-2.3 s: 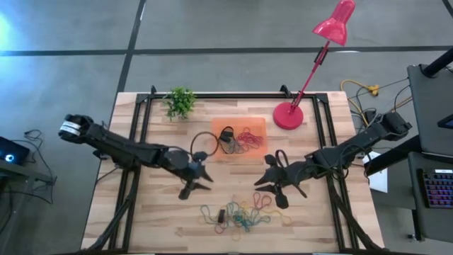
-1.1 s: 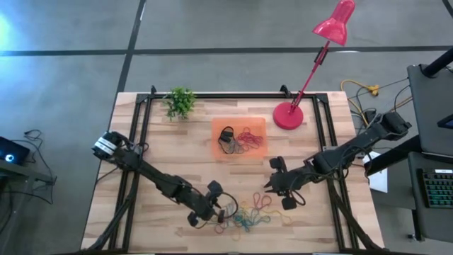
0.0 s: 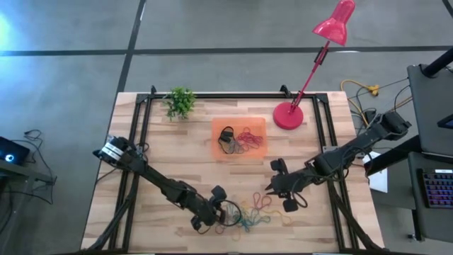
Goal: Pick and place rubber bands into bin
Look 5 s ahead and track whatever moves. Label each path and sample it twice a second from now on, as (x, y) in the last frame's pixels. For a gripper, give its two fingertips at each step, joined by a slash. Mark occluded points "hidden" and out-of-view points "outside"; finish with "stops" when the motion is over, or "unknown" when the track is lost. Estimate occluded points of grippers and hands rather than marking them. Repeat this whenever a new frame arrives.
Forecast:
black rubber band: (222, 216) (222, 216) (223, 215) (224, 215) (225, 215) (226, 210) (226, 199) (227, 181) (228, 154) (229, 136) (229, 133)
robot's left gripper: (224, 213)/(220, 218) (226, 214)/(222, 218) (226, 213)/(222, 218) (224, 215)/(224, 215) (224, 215)/(224, 215) (225, 211)/(225, 211) (225, 195)/(225, 195) (226, 179)/(226, 179) (226, 152)/(226, 152) (224, 127)/(224, 127) (226, 126)/(226, 126)

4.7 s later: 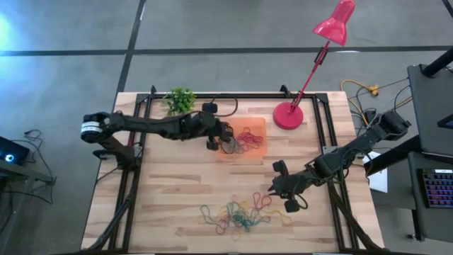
red rubber band: (261, 203) (261, 203) (261, 203) (261, 203) (261, 203) (261, 203) (259, 203) (255, 200) (253, 200) (253, 198) (253, 195)
robot's left gripper: (225, 124)/(225, 124) (226, 126)/(226, 128) (224, 146)/(223, 151) (222, 168)/(221, 173) (220, 170)/(219, 175) (213, 182)/(212, 188) (206, 188)/(205, 194) (203, 191)/(202, 197) stops
robot's right gripper: (269, 194)/(268, 192) (270, 194)/(269, 191) (269, 194)/(269, 192) (263, 200)/(263, 198) (268, 203)/(266, 197) (271, 203)/(268, 194) (262, 203)/(259, 193) (258, 199)/(255, 190) (257, 195)/(256, 191) (256, 194)/(256, 194) (254, 188)/(254, 188)

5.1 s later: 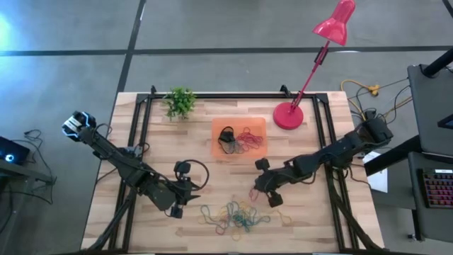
red rubber band: (253, 194) (247, 178) (247, 142) (248, 130) stops
yellow rubber band: (213, 217) (213, 217) (213, 217) (213, 217) (213, 217) (213, 217) (213, 217) (213, 217) (213, 217) (213, 216) (214, 198)
robot's left gripper: (201, 189)/(200, 195) (201, 189)/(200, 195) (201, 189)/(200, 195) (200, 188)/(199, 194) (202, 187)/(201, 193) (204, 197)/(203, 202) (205, 211)/(202, 216) (207, 211)/(205, 217) (208, 214)/(207, 217) (208, 214)/(208, 214) (214, 195)/(214, 195)
robot's right gripper: (254, 188)/(254, 188) (251, 173)/(251, 173) (247, 139)/(247, 139) (251, 122)/(251, 122) (248, 130)/(248, 123) (248, 143)/(248, 133) (250, 173)/(246, 163) (251, 184)/(248, 173) (253, 189)/(249, 178) (253, 189)/(249, 179) (255, 193)/(251, 182)

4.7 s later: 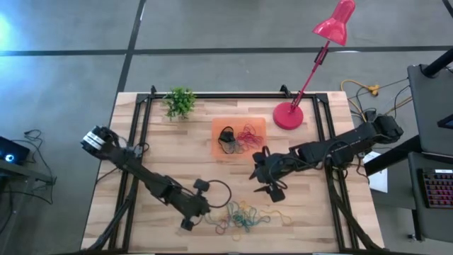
yellow rubber band: (213, 215) (214, 187) (222, 150) (226, 142) stops
robot's left gripper: (210, 211)/(210, 211) (216, 180)/(216, 180) (221, 140)/(221, 140) (225, 130)/(225, 130) (226, 130)/(227, 137) (223, 136)/(223, 144) (215, 143)/(214, 152) (212, 148)/(212, 157) stops
robot's right gripper: (254, 191)/(250, 180) (256, 194)/(251, 183) (256, 195)/(252, 185) (259, 197)/(256, 186) (264, 207)/(261, 196) (262, 215)/(260, 205) (260, 212)/(259, 202) (261, 216)/(260, 206) (259, 202)/(260, 192) (259, 202)/(259, 194) (260, 205)/(259, 200)

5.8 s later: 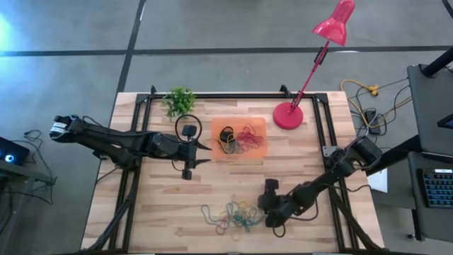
robot's left gripper: (212, 150)/(211, 158) (212, 150)/(211, 158) (212, 150)/(211, 158) (212, 150)/(211, 158) (212, 150)/(211, 158) (212, 150)/(211, 158) (212, 150)/(211, 158) (213, 149)/(212, 158) (212, 150)/(211, 158) (205, 181)/(202, 189) (212, 205)/(208, 212)
robot's right gripper: (264, 211)/(264, 207) (265, 212)/(265, 211) (267, 214)/(267, 214) (264, 201)/(264, 201) (248, 174)/(248, 174) (242, 135)/(242, 135) (249, 124)/(249, 124) (248, 131)/(248, 130) (246, 140)/(247, 133) (253, 171)/(251, 165) (259, 189)/(257, 183)

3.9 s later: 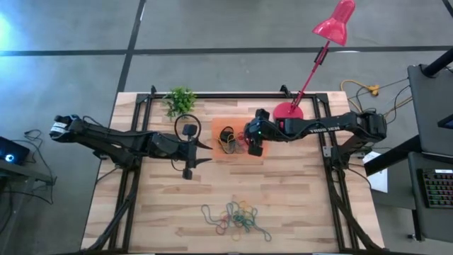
green rubber band: (212, 216) (212, 216) (212, 216) (212, 216) (212, 216) (212, 215) (212, 210) (213, 205) (212, 197) (211, 181) (217, 166)
red rubber band: (222, 225) (222, 225) (222, 225) (222, 225) (222, 225) (222, 224) (221, 220) (220, 216) stops
robot's left gripper: (212, 149)/(212, 158) (205, 175)/(202, 183) (211, 203)/(207, 210) (209, 200)/(205, 206) (207, 203)/(205, 208) (204, 204)/(203, 208) (198, 211)/(198, 211) (207, 195)/(207, 195) (211, 183)/(211, 183) (216, 174)/(216, 174) (222, 159)/(222, 159)
robot's right gripper: (246, 136)/(248, 129) (251, 165)/(250, 158) (259, 188)/(256, 182) (262, 194)/(260, 189) (263, 199)/(261, 193) stops

